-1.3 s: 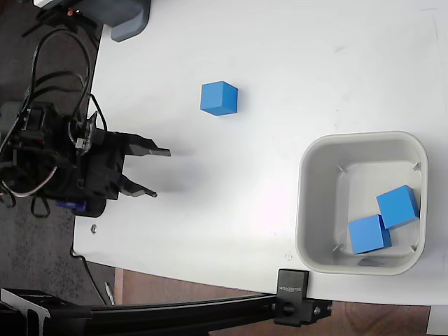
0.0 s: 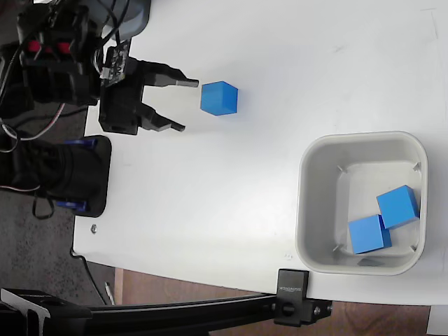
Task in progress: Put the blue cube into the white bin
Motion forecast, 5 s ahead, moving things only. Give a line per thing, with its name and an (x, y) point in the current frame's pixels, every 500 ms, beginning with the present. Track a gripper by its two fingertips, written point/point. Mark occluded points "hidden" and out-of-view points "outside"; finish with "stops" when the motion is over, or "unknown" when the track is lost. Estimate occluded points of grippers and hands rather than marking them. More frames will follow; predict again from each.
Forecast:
blue cube: (219, 98) (219, 98) (219, 98) (219, 98) (218, 101) (227, 128) (274, 178) (334, 194) (355, 182) stops
black robot gripper: (198, 83)/(184, 128) (207, 80)/(195, 123) (216, 76)/(207, 118) (224, 75)/(216, 115) (226, 81)/(221, 116) (237, 110)/(231, 145) (284, 157)/(277, 201) (328, 174)/(320, 227) (274, 159)/(263, 217) (175, 150)/(165, 197) (169, 160)/(155, 203)

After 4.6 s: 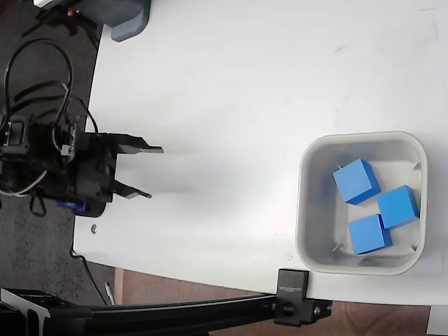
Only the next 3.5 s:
black robot gripper: (163, 150)/(150, 196) (170, 162)/(156, 205) stops

